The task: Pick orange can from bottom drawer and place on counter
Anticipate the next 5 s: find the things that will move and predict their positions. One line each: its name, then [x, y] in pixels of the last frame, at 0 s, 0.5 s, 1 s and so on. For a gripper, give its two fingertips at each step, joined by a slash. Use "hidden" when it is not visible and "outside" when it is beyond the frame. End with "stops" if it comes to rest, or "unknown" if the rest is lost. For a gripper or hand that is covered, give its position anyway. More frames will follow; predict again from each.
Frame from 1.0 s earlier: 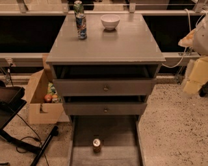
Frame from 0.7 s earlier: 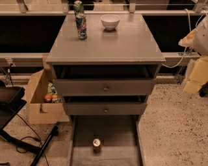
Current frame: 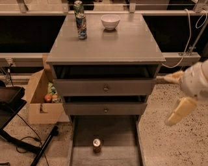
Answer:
orange can: [97, 146] [97, 146] [97, 146] [97, 146] [97, 146] [97, 146] [97, 146] [97, 146] [97, 146] [97, 146] [97, 141]
robot gripper: [164, 78]/[167, 124] [154, 94]/[152, 135] [148, 95]/[141, 133] [145, 97]/[136, 133] [137, 104]/[129, 138] [126, 113]/[119, 144] [117, 122]/[110, 149] [109, 129]/[103, 155] [104, 136]/[98, 160] [97, 136]/[94, 154] [93, 133]/[91, 146]

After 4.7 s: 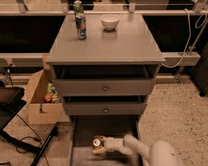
orange can: [97, 146] [96, 139] [101, 127] [114, 121] [129, 117] [145, 102] [155, 62] [143, 36] [130, 33] [119, 39] [117, 40]
robot gripper: [94, 137]/[93, 152] [93, 132]/[91, 143] [97, 121]/[95, 130] [110, 114]/[108, 122] [124, 108]/[122, 117] [139, 92]/[136, 101] [149, 51]/[144, 59] [137, 26]/[133, 33] [124, 24]/[120, 30] [114, 31]/[110, 36] [112, 31]/[108, 37]

